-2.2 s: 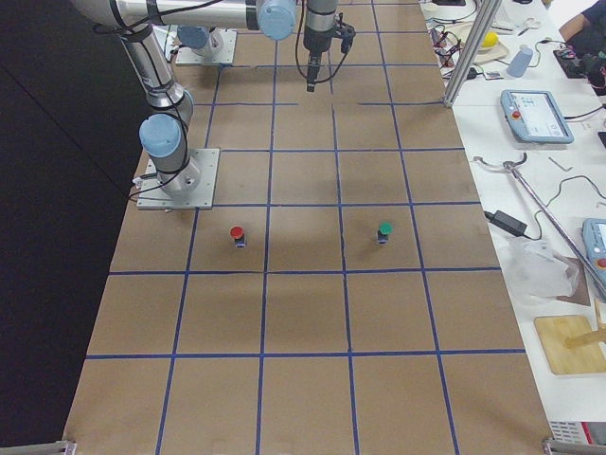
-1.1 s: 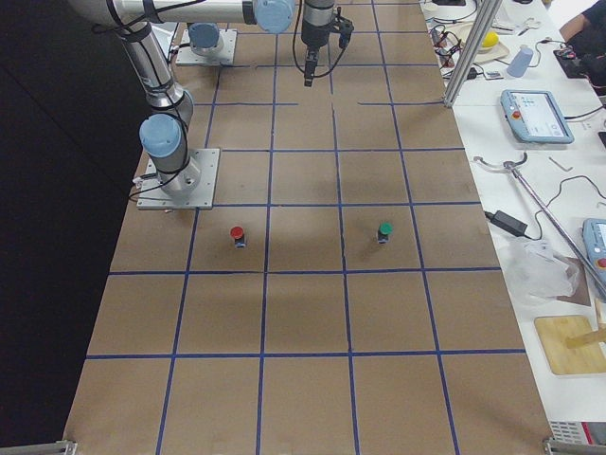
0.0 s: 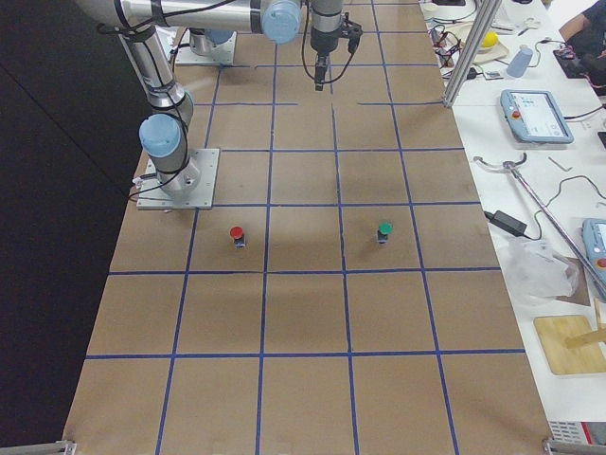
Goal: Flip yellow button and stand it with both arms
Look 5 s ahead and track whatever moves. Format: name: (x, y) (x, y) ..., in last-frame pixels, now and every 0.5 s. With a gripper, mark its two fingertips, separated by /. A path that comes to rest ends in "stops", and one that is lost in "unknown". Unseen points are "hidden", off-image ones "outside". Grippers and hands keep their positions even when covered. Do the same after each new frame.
robot's left gripper: (318, 1)/(307, 8) (316, 6)/(306, 13) (320, 5)/(310, 13) (319, 7)/(312, 13) (317, 8)/(312, 11) (316, 14)/(312, 15) (313, 20)/(311, 17) (311, 18)/(310, 10) (315, 1)/outside outside outside
robot's right gripper: (323, 69)/(319, 88) (322, 58)/(319, 79) (322, 63)/(318, 84) (321, 71)/(317, 91) (320, 75)/(316, 94) (320, 75)/(316, 94) (321, 74)/(316, 93) (334, 59)/(318, 80) (345, 30)/(322, 48) (348, 4)/(322, 19) outside/(312, 4)

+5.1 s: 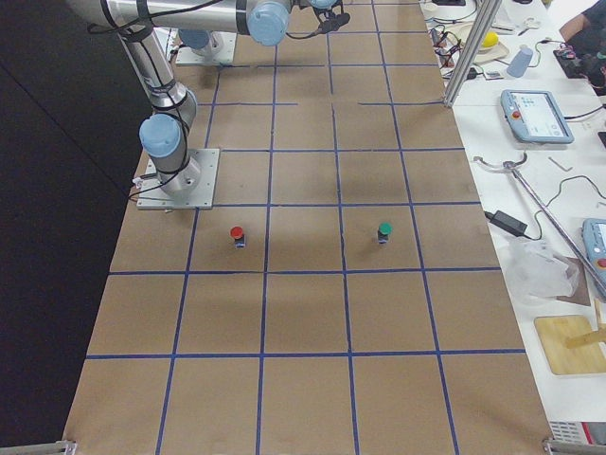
robot's left gripper: outside outside outside outside outside outside outside (331, 2)/outside outside outside outside
robot's right gripper: outside/(310, 3) outside/(307, 6) outside outside outside outside (331, 3)/(319, 8) (331, 40)/(321, 49) (314, 92)/(311, 103) (312, 139)/(316, 150) (305, 169)/(314, 177)

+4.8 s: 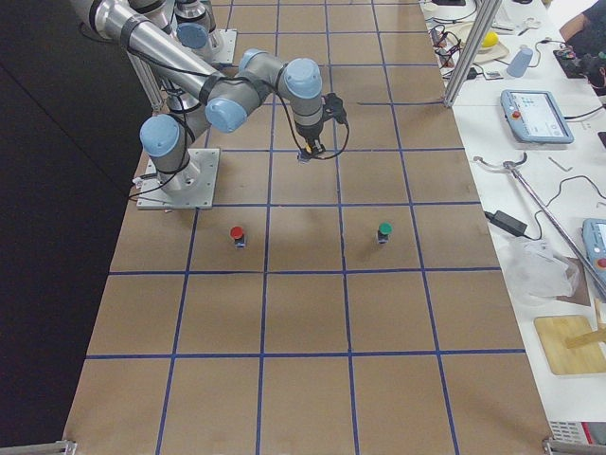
yellow push button: (305, 154) (311, 187) (315, 214) (315, 224) (315, 234) stops
robot's right gripper: (307, 158)/(314, 167) (309, 182)/(319, 189) (316, 204)/(327, 208) (317, 217)/(328, 221) (314, 224)/(325, 229) (308, 225)/(325, 233) (304, 216)/(325, 234) (309, 184)/(320, 208) (319, 128)/(316, 152) (314, 82)/(305, 101) (308, 74)/(299, 92)

